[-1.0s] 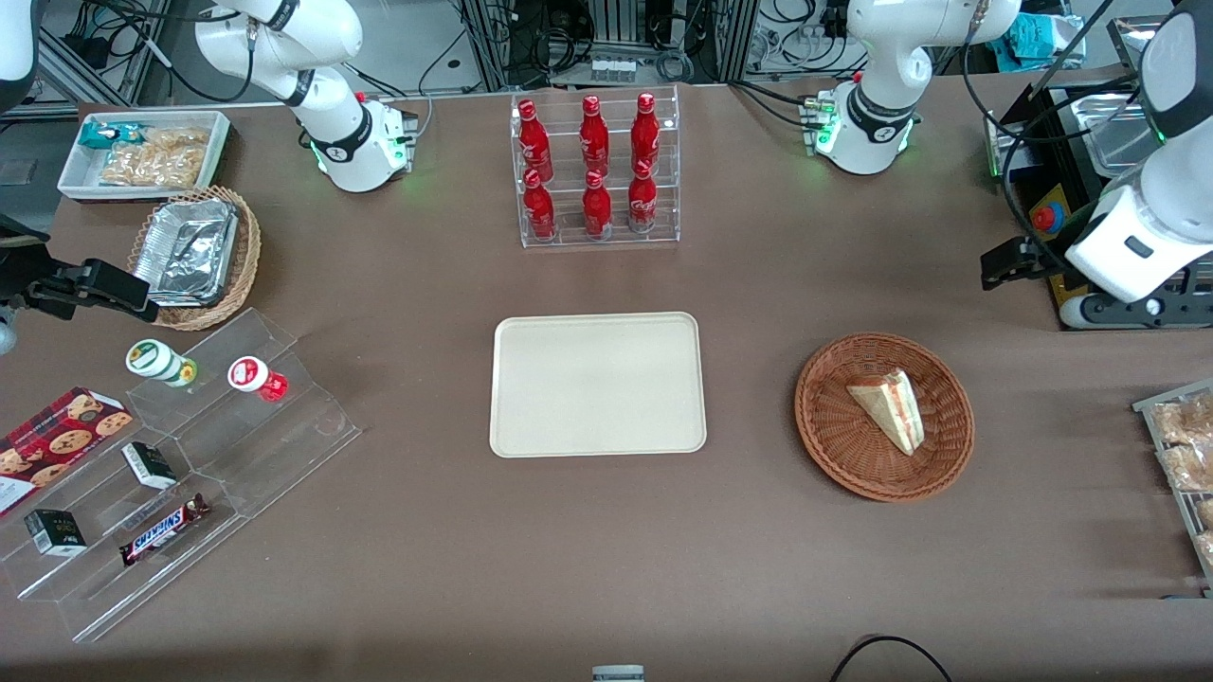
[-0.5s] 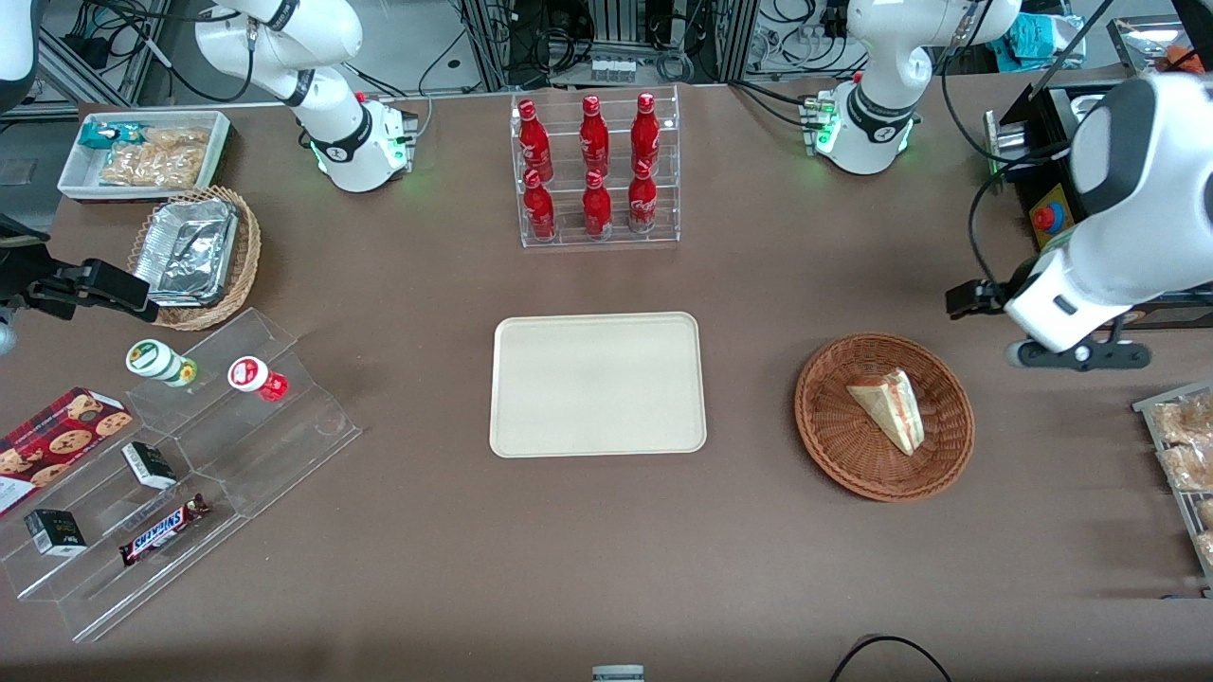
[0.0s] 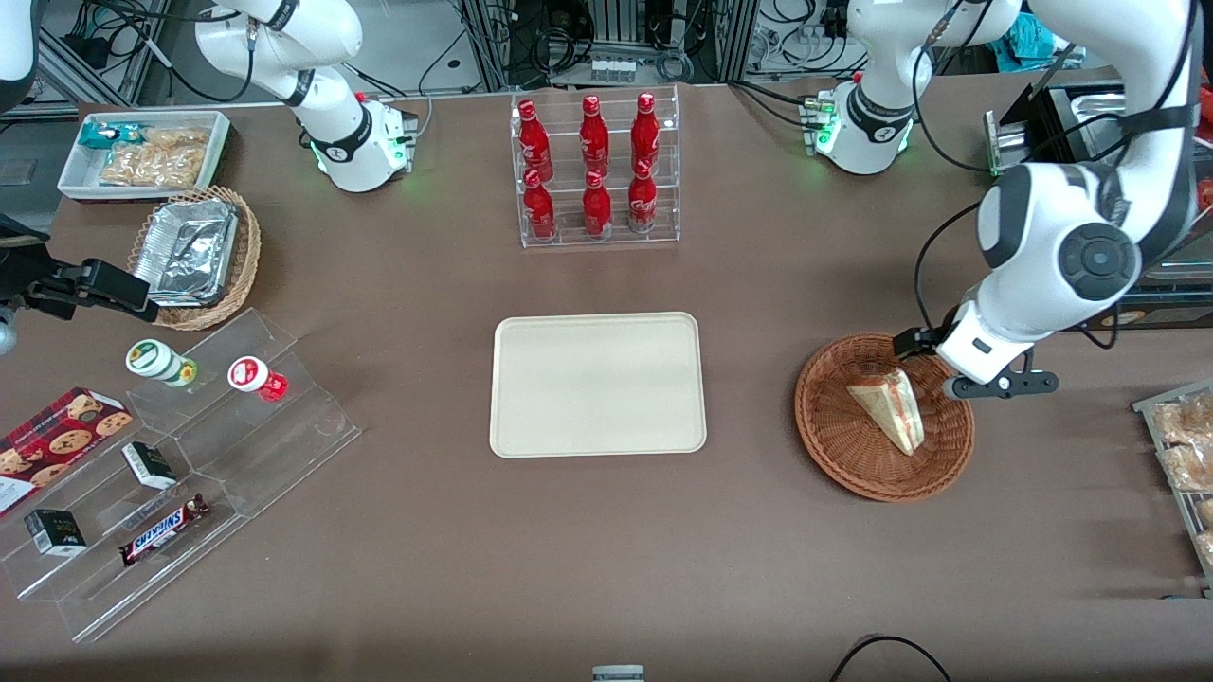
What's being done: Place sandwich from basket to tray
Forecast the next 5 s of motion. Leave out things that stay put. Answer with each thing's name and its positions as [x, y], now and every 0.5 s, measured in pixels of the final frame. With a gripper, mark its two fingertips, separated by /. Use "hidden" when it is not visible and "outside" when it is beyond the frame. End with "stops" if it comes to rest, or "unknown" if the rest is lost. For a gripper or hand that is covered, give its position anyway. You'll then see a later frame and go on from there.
triangular sandwich: [891, 407] [891, 411] [892, 413] [839, 415] [767, 417] [696, 417] [627, 400] [595, 389] [591, 384] stops
gripper: [905, 354]/[964, 350] [879, 392]/[921, 366] [870, 405]/[900, 373] [883, 390]/[895, 380] [826, 385]/[834, 382] [690, 381]/[698, 379] [607, 363]/[615, 362] [586, 356]/[593, 354] [572, 356]/[605, 351] [590, 345]/[644, 332] [638, 358]/[692, 336]

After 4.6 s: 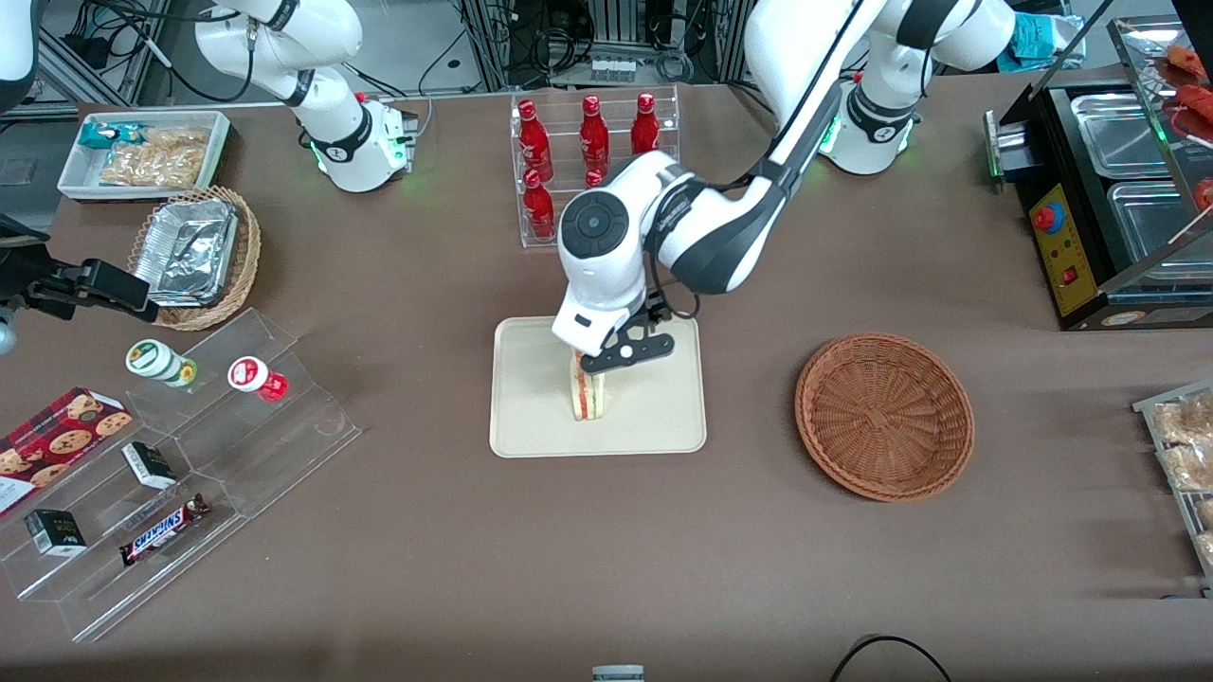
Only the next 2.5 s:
gripper: [594, 343]/[648, 329] [647, 361]/[702, 338] [766, 351]/[825, 335] [864, 300]/[929, 292] [956, 262]/[1025, 257] [1008, 255]/[1083, 251]

